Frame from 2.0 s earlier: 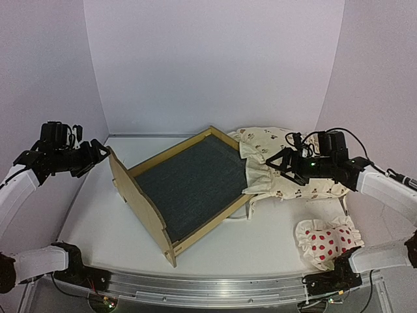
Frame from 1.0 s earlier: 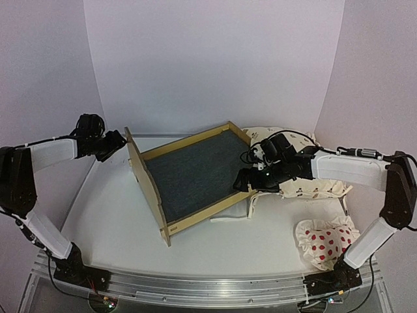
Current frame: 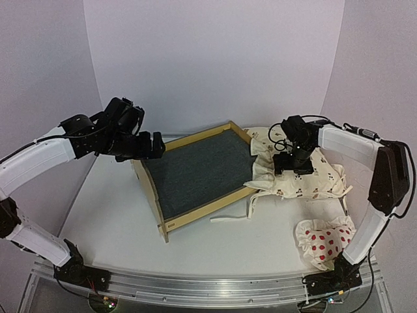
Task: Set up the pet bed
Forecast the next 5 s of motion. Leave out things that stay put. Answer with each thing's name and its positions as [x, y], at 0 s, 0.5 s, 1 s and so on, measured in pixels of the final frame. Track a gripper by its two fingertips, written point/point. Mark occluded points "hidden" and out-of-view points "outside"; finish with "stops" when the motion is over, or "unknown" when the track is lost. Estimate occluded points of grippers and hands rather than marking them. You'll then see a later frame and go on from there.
wooden pet bed frame: [193, 177] [194, 175] [192, 170] [192, 166] stops
cream bear-print cushion: [292, 164] [294, 166] [293, 171] [270, 186] [263, 187] [259, 188] [259, 188] [259, 188] [258, 187] [250, 173] [221, 142]
robot's left gripper: [136, 152]/[165, 149] [143, 166]/[153, 166] [131, 154]/[135, 154] [124, 144]/[135, 145] [118, 138]/[148, 140] [162, 118]/[194, 120] [195, 170]/[222, 173] [205, 186]/[229, 189] [220, 184]/[223, 185] [211, 163]/[212, 163] [177, 103]/[178, 103]
robot's right gripper: [276, 174]/[298, 173] [286, 176]/[286, 176] [266, 164]/[266, 164] [224, 138]/[224, 138] [214, 151]/[239, 153] [289, 143]/[308, 154] [301, 162]/[311, 178] [301, 169]/[310, 185] [301, 171]/[302, 176] [295, 149]/[295, 149] [264, 122]/[264, 122]

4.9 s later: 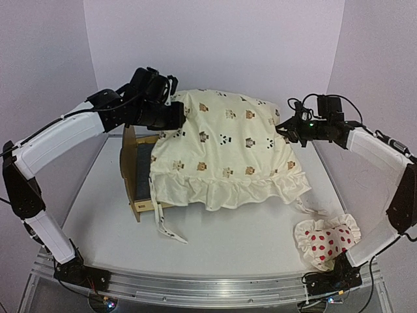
wooden pet bed frame: [192, 166] [192, 166] [192, 166] [192, 166] [192, 166] [192, 166] [192, 166] [195, 166] [204, 167] stops
cream bear-print cushion: [225, 149] [209, 125] [203, 137] [198, 151] [197, 157] [197, 161] [197, 161] [200, 163] [209, 165] stops
robot's left gripper: [184, 121]/[185, 121] [173, 87]/[174, 87] [168, 123]/[169, 123] [154, 126]/[156, 126] [143, 130]/[166, 129] [132, 126]/[159, 125] [120, 164]/[143, 165] [127, 163]/[139, 163] [136, 151]/[147, 151] [126, 155]/[152, 155] [100, 149]/[128, 144]
robot's right gripper: [274, 130]/[274, 130] [252, 106]/[252, 106] [248, 130]/[248, 130] [234, 134]/[234, 134] [224, 136]/[241, 146] [244, 139]/[265, 145] [255, 169]/[268, 171] [266, 178]/[269, 178] [277, 199]/[281, 199] [268, 161]/[287, 163] [162, 192]/[182, 186]

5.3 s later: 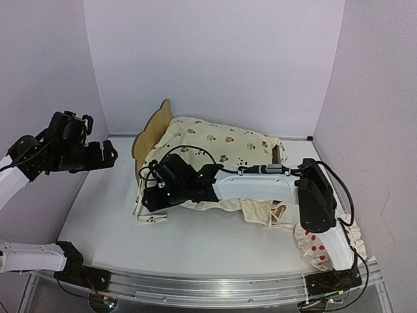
cream bear-print cushion: [212, 166] [212, 166] [212, 166] [214, 166] [219, 165] [224, 164] [227, 163] stops
robot's left gripper: [89, 160]/[117, 155] [87, 167]/[112, 163] [91, 165]/[114, 162] [102, 169]/[123, 168] [123, 167]/[137, 165] [154, 163]/[167, 164] [167, 160]/[179, 162] [179, 165]/[191, 167] [189, 156]/[189, 156] [180, 129]/[180, 129] [169, 144]/[169, 144]
robot's right gripper: [144, 202]/[162, 198] [138, 197]/[151, 195] [142, 193]/[143, 193] [155, 188]/[155, 188] [176, 138]/[176, 138] [199, 130]/[199, 130] [218, 135]/[218, 135] [222, 140]/[222, 140] [222, 142]/[222, 142] [217, 143]/[218, 143] [213, 150]/[213, 150]

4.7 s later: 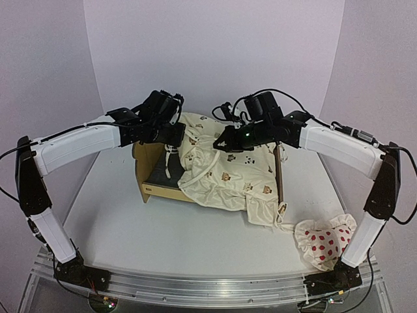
robot's left gripper: [176, 133]/[177, 133] [166, 148]/[166, 148] [164, 148]/[164, 148] [168, 149]/[168, 149] [167, 149]/[167, 149] [162, 157]/[163, 157] [154, 156]/[155, 156] [167, 139]/[168, 139] [170, 142]/[172, 142] [172, 154]/[173, 155] [167, 164]/[171, 166]
robot's right gripper: [216, 146]/[216, 146] [212, 152]/[212, 152] [206, 156]/[206, 156] [207, 156]/[207, 156] [207, 158]/[207, 158] [206, 163]/[206, 163] [199, 163]/[199, 163] [201, 162]/[201, 162] [205, 160]/[206, 160] [206, 162]/[206, 162] [204, 170]/[204, 170]

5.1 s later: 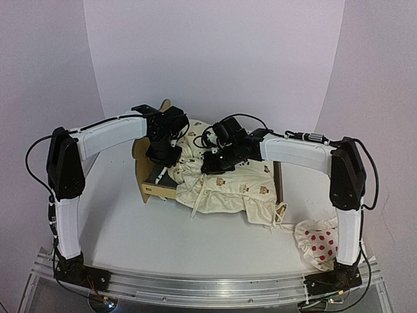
robot's left gripper: [166, 165]/[170, 167] [153, 163]/[175, 168] [132, 191]/[154, 193] [142, 206]/[156, 205] [152, 205]/[163, 204] [154, 210]/[164, 210] [161, 208]/[172, 209] [163, 201]/[174, 201] [168, 197]/[169, 197] [164, 196]/[164, 196] [148, 196]/[154, 197]
robot's right gripper: [204, 170]/[204, 170] [193, 171]/[193, 171] [184, 179]/[184, 179] [182, 156]/[182, 156] [180, 166]/[180, 166] [176, 174]/[176, 174] [178, 180]/[178, 180] [178, 184]/[178, 184] [178, 186]/[178, 186] [179, 186]/[180, 186] [174, 187]/[184, 185]

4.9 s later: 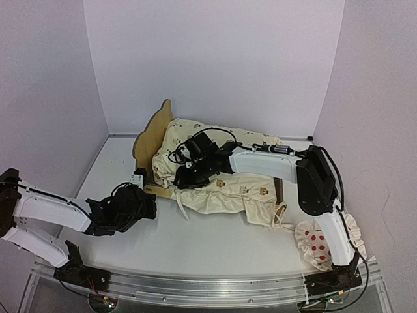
wooden pet bed frame: [207, 167] [207, 167] [207, 167] [204, 166] [202, 166] [201, 166] [201, 165] [200, 162] [199, 158] stops
cream bear-print cushion: [218, 169] [217, 169] [216, 169] [213, 168] [210, 168] [209, 167] [209, 166] [208, 163] [206, 160] stops
robot's left gripper: [151, 196]/[155, 196] [140, 202]/[148, 203] [142, 203]/[148, 204] [143, 203]/[149, 203] [141, 204]/[147, 204] [137, 209]/[142, 209] [136, 206]/[142, 206] [128, 192]/[133, 192] [134, 195]/[138, 195] [147, 188]/[152, 188] [154, 185]/[160, 186]
robot's right gripper: [175, 186]/[183, 186] [178, 196]/[194, 189] [185, 207]/[197, 191] [191, 211]/[194, 191] [187, 194]/[188, 183] [188, 195]/[189, 184] [186, 192]/[187, 180] [185, 189]/[186, 176] [181, 184]/[183, 170] [178, 181]/[180, 167] [178, 181]/[180, 167]

